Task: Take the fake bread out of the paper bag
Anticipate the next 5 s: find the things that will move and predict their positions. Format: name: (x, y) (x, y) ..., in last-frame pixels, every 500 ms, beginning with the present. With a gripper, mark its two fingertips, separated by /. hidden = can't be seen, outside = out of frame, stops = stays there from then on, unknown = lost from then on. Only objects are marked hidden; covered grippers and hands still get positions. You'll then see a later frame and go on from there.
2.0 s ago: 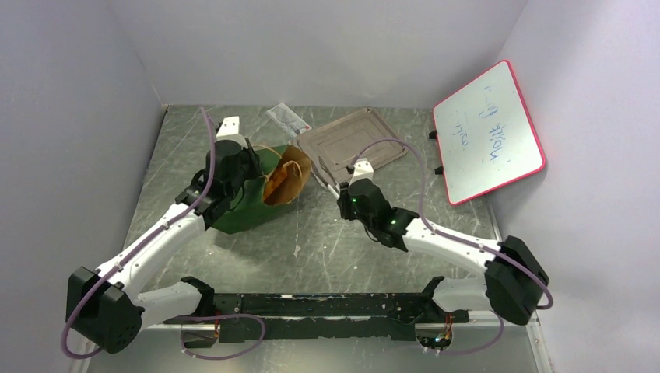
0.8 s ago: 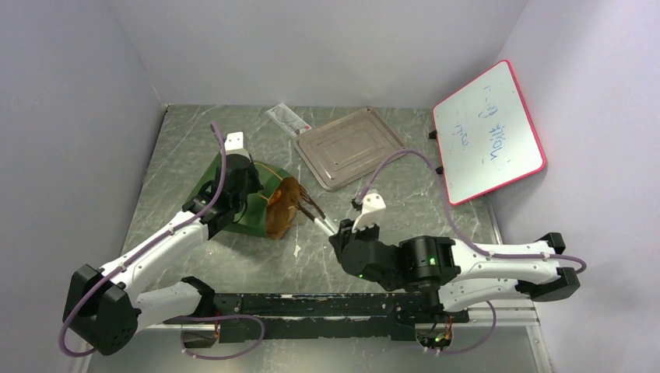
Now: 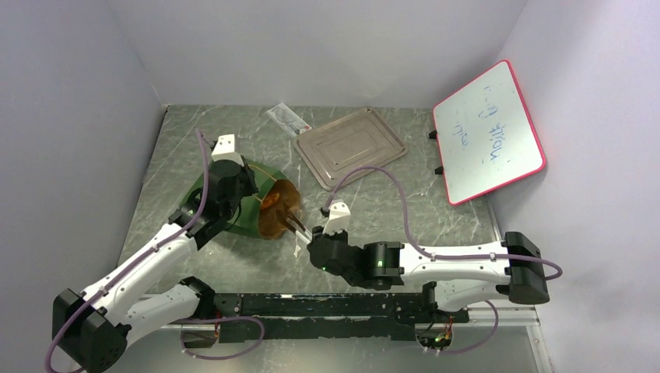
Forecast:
white-handled metal tongs: (299, 232) (301, 228) (303, 230) (301, 233) (299, 233) (295, 238) (288, 243) (288, 243) (289, 244) stops
robot's left gripper: (251, 172)/(254, 171) (252, 176)/(255, 176) (255, 178)/(258, 177) (257, 178)/(260, 178) (258, 179)/(261, 179) (259, 180)/(262, 180) (260, 181)/(264, 181) (260, 182)/(263, 182) (261, 183)/(264, 183) (259, 186)/(262, 186) (255, 186)/(258, 186)
robot's right gripper: (310, 245)/(317, 243) (315, 240)/(320, 240) (315, 239)/(320, 241) (315, 239)/(320, 243) (314, 232)/(318, 237) (297, 228)/(305, 233) (295, 245)/(312, 242) (292, 254)/(312, 241) (289, 255)/(303, 244) (283, 253)/(291, 248) (296, 249)/(304, 249)

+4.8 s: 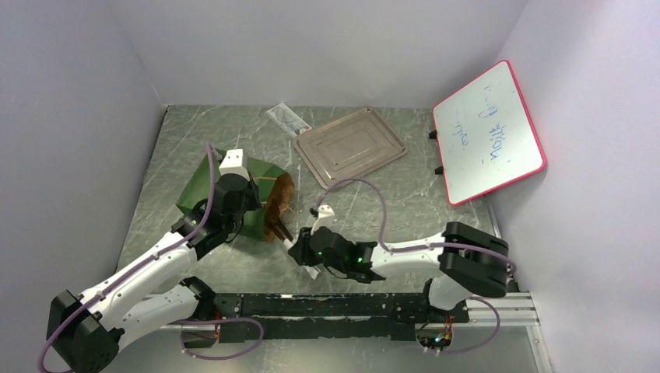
white-handled metal tongs: (290, 245) (290, 244) (285, 242) (282, 238) (278, 229) (273, 220) (277, 220) (298, 228) (319, 232) (339, 227) (362, 190)
braided orange bread: hidden hidden hidden hidden hidden hidden hidden (270, 204) (286, 203) (308, 197) (347, 157)
robot's left gripper: (255, 186)/(258, 186) (256, 188)/(259, 188) (255, 189)/(258, 189) (255, 189)/(258, 189) (256, 189)/(259, 189) (258, 189)/(261, 189) (259, 189)/(262, 188) (256, 188)/(259, 188) (254, 180)/(257, 180) (243, 175)/(246, 174) (244, 174)/(247, 173)
robot's right gripper: (290, 250)/(298, 248) (295, 250)/(301, 253) (282, 243)/(287, 247) (283, 240)/(288, 246) (282, 232)/(288, 239) (276, 221)/(282, 229) (281, 224)/(283, 227) (298, 230)/(300, 234) (322, 239)/(324, 242) (340, 233)/(342, 236) (361, 196)/(363, 200)

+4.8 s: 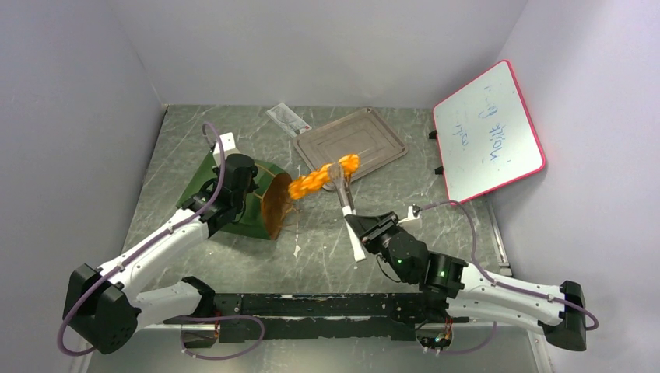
white-handled metal tongs: (349, 212) (376, 165) (375, 150) (377, 150) (377, 156) (373, 165) (372, 170) (381, 173) (389, 177) (358, 190) (327, 210)
braided orange bread: (324, 177) (372, 134) (371, 123) (377, 125) (378, 130) (373, 135) stops
robot's left gripper: (243, 173)/(246, 173) (246, 176)/(249, 175) (253, 177)/(256, 176) stops
robot's right gripper: (349, 216)/(351, 220) (376, 168)/(377, 173) (372, 151)/(371, 155) (377, 154)/(377, 158) (376, 157)/(375, 163) (373, 164)/(371, 171) (371, 171)/(370, 178) (381, 176)/(379, 184) (387, 180)/(386, 188) (367, 183)/(370, 190) (320, 214)/(325, 216)

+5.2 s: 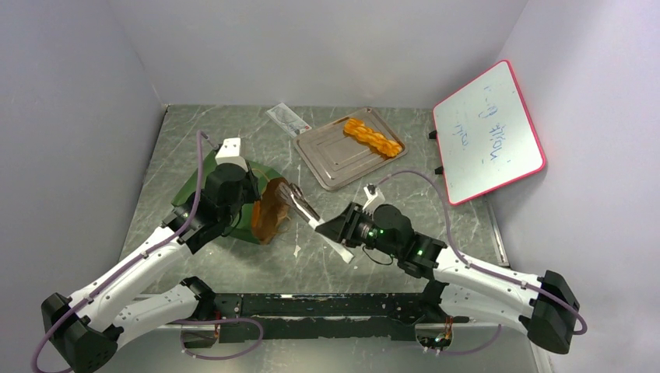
white-handled metal tongs: (316, 222) (302, 242) (291, 246) (284, 237) (279, 235) (290, 237) (313, 241) (335, 241) (342, 218) (334, 169) (331, 165)
oval orange bread: hidden hidden hidden hidden hidden hidden (282, 206) (307, 197) (328, 172) (329, 133) (324, 132)
robot's left gripper: (254, 178)/(258, 178) (255, 179)/(258, 179) (258, 180)/(261, 180) (259, 180)/(262, 180) (260, 181)/(264, 181) (257, 182)/(260, 181) (253, 176)/(256, 175) (249, 167)/(252, 166) (249, 165)/(252, 165) (252, 173)/(255, 172) (254, 175)/(257, 175)
robot's right gripper: (317, 228)/(323, 230) (305, 252)/(312, 253) (294, 250)/(302, 252) (289, 240)/(296, 243) (280, 236)/(285, 239) (292, 238)/(296, 240) (318, 246)/(322, 248) (341, 248)/(345, 250) (346, 223)/(351, 226) (333, 172)/(337, 177) (328, 165)/(330, 171)

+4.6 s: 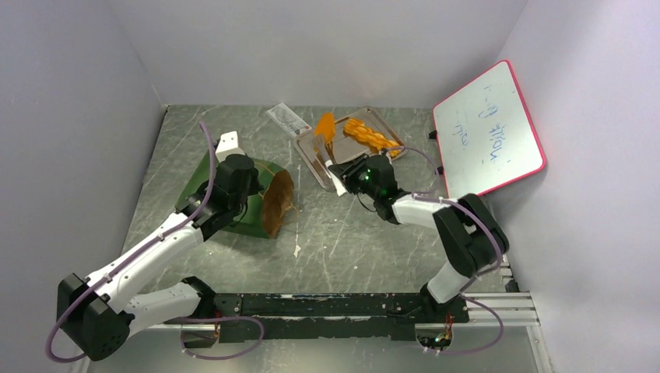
white-handled metal tongs: (330, 164) (331, 166) (332, 167) (335, 173) (333, 189) (315, 216) (296, 224) (290, 226) stops
robot's left gripper: (253, 173)/(256, 173) (254, 176)/(257, 176) (254, 177)/(257, 176) (253, 178)/(257, 177) (249, 179)/(252, 179) (249, 181)/(252, 181) (252, 182)/(256, 182) (253, 184)/(256, 184) stops
robot's right gripper: (331, 168)/(334, 173) (327, 164)/(330, 171) (331, 167)/(334, 176) (339, 169)/(342, 178) (338, 188)/(343, 192) (318, 232)/(325, 231) (298, 231)/(309, 227) (287, 223)/(298, 217) (283, 214)/(295, 209) (289, 229)/(303, 221) (290, 241)/(304, 231)

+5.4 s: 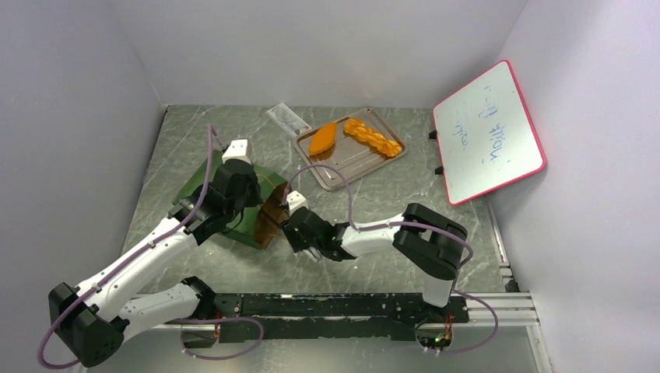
white-handled metal tongs: (288, 228) (289, 225) (293, 226) (297, 230) (306, 230) (321, 233) (345, 211) (361, 176) (351, 162) (351, 160) (356, 167)
pale round bread: hidden hidden hidden (271, 203) (279, 201) (294, 199) (329, 172) (357, 137) (346, 129) (345, 130) (351, 133)
robot's left gripper: (257, 187)/(260, 187) (257, 189)/(260, 189) (255, 189)/(259, 188) (254, 188)/(257, 188) (252, 189)/(256, 189) (250, 188)/(253, 188) (244, 183)/(247, 183) stops
robot's right gripper: (289, 238)/(300, 230) (292, 236)/(300, 231) (297, 235)/(305, 230) (298, 240)/(306, 235) (308, 242)/(317, 238) (324, 249)/(333, 245) (342, 236)/(352, 234) (363, 181)/(372, 182) (350, 167)/(358, 167) (350, 167)/(358, 167) (353, 177)/(364, 178)

